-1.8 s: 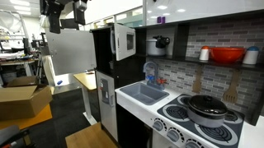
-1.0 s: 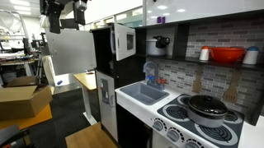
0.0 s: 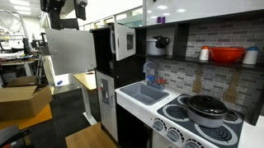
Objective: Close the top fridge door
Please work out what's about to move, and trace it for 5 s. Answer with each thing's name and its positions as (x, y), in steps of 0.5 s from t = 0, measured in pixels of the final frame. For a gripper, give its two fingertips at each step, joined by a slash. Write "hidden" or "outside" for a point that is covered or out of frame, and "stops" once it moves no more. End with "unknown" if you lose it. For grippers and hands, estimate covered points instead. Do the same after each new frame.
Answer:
gripper: (80, 20)/(57, 29) outside (67, 7)/(45, 10) (64, 20)/(42, 20) (60, 22)/(39, 22) (61, 25)/(41, 25) (62, 26)/(42, 26) (61, 28)/(43, 28) (60, 25)/(42, 24) (59, 25)/(42, 25) (66, 39)/(50, 39)

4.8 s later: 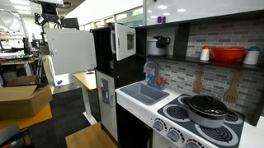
grey toy fridge door with window panel: (72, 51) (72, 51) (74, 51) (83, 52) (92, 52) (98, 51) (102, 51) stops
gripper: (62, 34)/(45, 33) (72, 42)/(57, 42) (78, 38)/(63, 39) (82, 34)/(67, 35) (86, 44)/(69, 46) (91, 44)/(75, 46) (99, 44)/(85, 46) (102, 43)/(90, 44) (104, 43)/(93, 44) (95, 43)/(83, 43) (76, 41)/(62, 42)

